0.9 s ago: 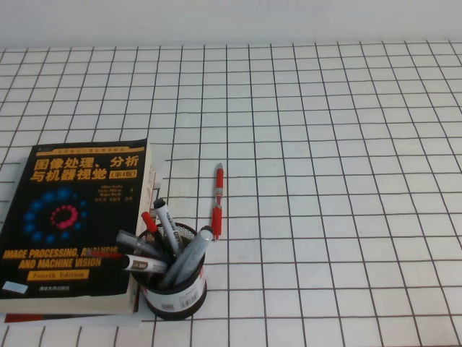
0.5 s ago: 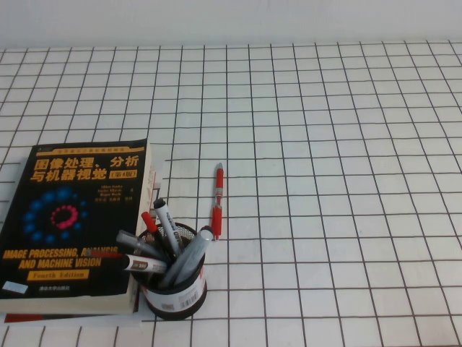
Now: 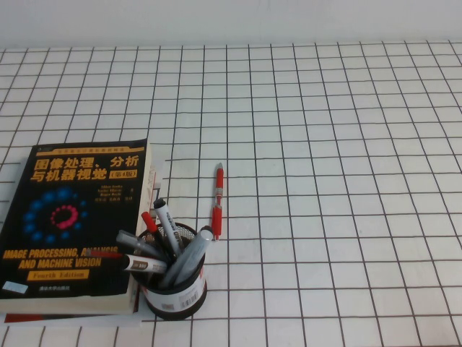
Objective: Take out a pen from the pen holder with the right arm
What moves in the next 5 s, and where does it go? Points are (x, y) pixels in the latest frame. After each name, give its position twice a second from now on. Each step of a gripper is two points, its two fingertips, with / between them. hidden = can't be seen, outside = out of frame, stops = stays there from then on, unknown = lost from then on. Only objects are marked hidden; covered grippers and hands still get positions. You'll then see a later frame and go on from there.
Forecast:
black robot gripper: outside outside outside outside (440, 239)/(441, 231) (302, 234)/(305, 226) (229, 253)/(260, 236) (201, 257)/(238, 238) (186, 258)/(221, 240) (175, 257)/(206, 244) (183, 248)/(201, 238)

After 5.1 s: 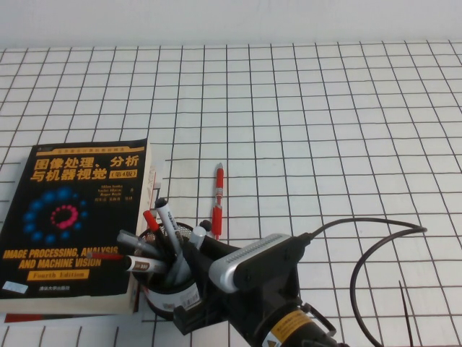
white marker pen: (183, 263) (184, 259) (191, 222) (248, 177) (251, 216) (229, 212) (232, 209) (235, 206) stops
black robot gripper: (184, 246)/(200, 237) (186, 238)/(204, 229) (190, 193)/(213, 185) (244, 134)/(267, 126) (243, 171)/(257, 166) (220, 173)/(236, 174) (220, 168)/(238, 168) (220, 163)/(240, 163) (257, 175)/(272, 173) (345, 230)/(353, 225) (386, 276)/(392, 270)

